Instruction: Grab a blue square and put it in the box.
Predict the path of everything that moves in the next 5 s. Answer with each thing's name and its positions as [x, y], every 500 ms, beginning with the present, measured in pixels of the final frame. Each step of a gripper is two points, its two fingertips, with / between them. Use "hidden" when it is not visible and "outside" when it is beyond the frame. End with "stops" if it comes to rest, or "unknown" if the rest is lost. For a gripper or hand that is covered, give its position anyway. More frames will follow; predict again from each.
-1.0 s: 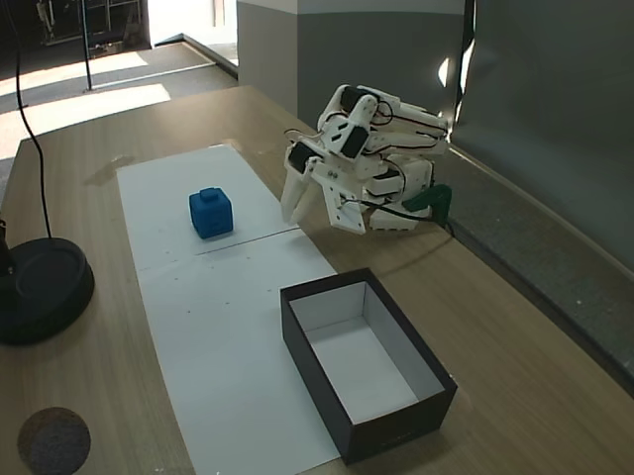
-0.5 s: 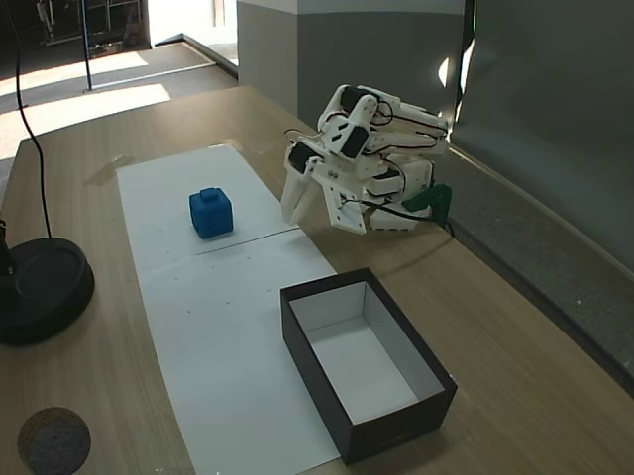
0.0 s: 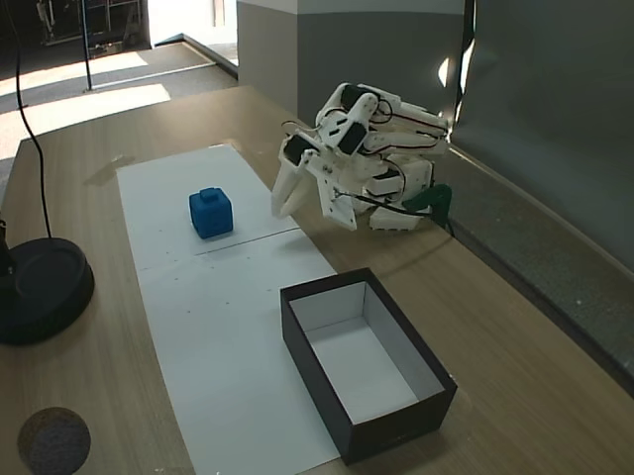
blue cube: [211, 213] [211, 213] [211, 213] [210, 210] [230, 211] [291, 246] [353, 281] [367, 315] [349, 358] stops
gripper: [277, 217]/[277, 217] [242, 160]/[219, 138] [231, 190]/[185, 191] [226, 215]/[199, 220] [207, 155]/[186, 151] [354, 194]/[355, 190] [350, 288]/[351, 293] [367, 309]/[369, 324] [341, 205]/[341, 205] [262, 85]/[262, 84] [260, 105]/[260, 105]

